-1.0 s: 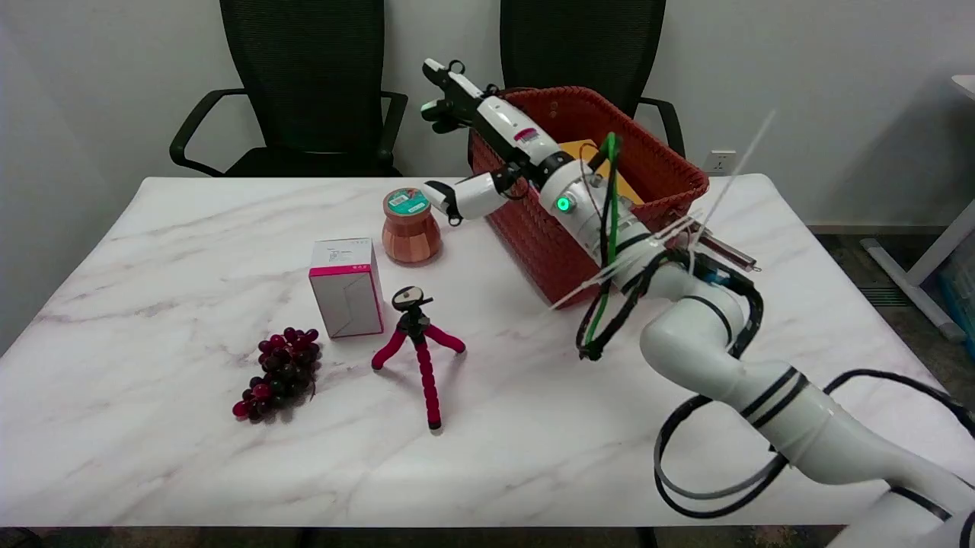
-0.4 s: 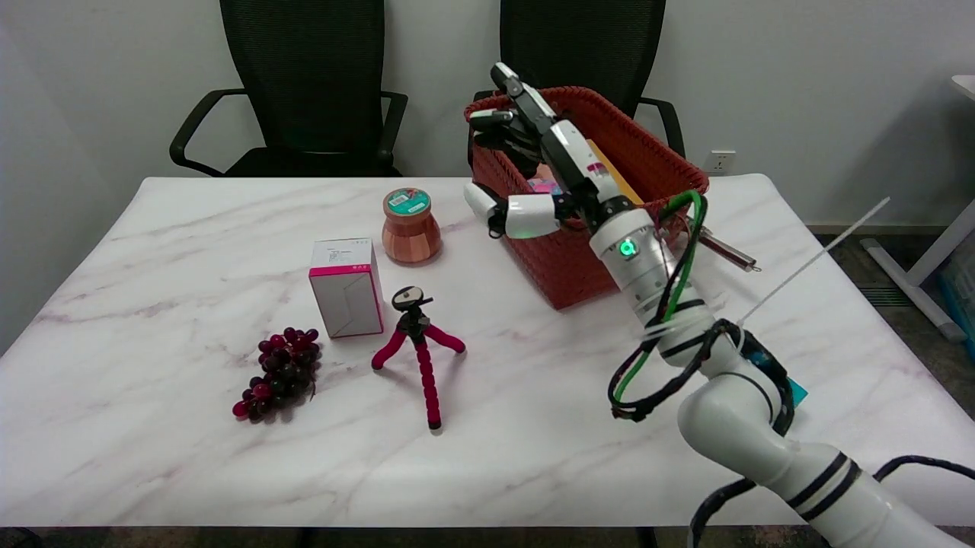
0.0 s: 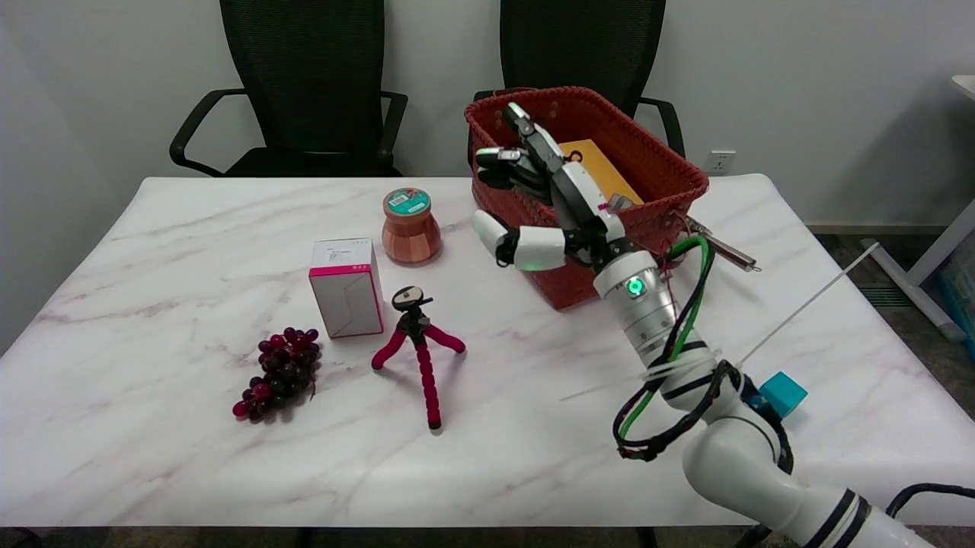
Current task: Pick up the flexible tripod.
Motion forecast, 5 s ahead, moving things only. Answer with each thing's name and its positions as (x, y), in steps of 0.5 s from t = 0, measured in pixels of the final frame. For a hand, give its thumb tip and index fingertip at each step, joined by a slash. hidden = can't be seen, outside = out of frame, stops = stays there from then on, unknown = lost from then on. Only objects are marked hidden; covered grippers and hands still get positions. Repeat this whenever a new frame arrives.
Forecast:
red flexible tripod: (417, 346) (417, 346) (417, 346) (417, 346) (417, 346) (417, 346) (417, 346) (417, 346) (417, 346) (420, 346) (441, 334)
five-fingered robot hand: (475, 218)/(509, 107) (469, 257)/(500, 160) (449, 309)/(484, 192) (437, 341)/(471, 223) (421, 353)/(454, 240) (405, 358)/(439, 248) (390, 356)/(427, 256) (379, 352)/(416, 256) (373, 345)/(400, 265) (372, 331)/(383, 287) (381, 307)/(400, 300)

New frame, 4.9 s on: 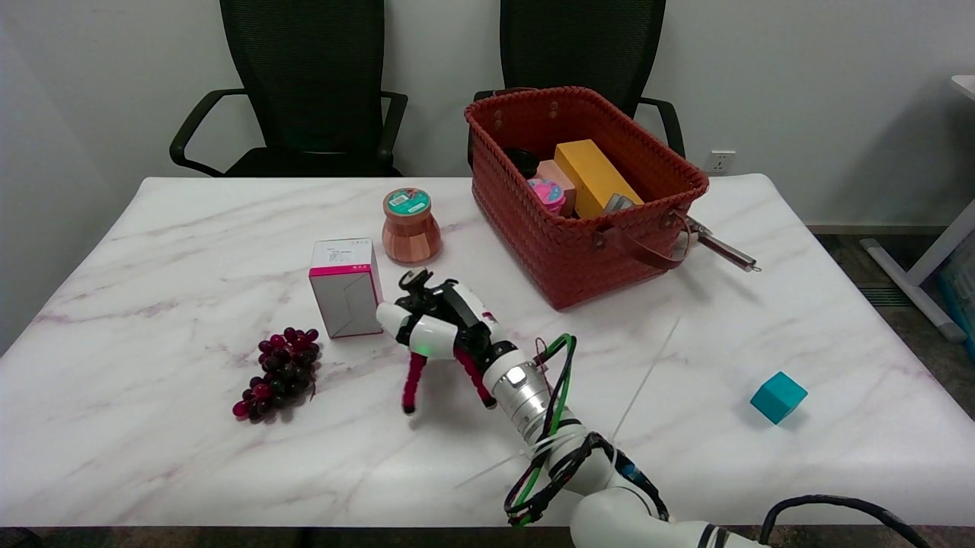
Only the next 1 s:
red flexible tripod: (439, 336) (452, 322) (459, 284)
five-fingered robot hand: (379, 311)/(398, 303) (389, 291)/(410, 288) (395, 246)/(418, 245)

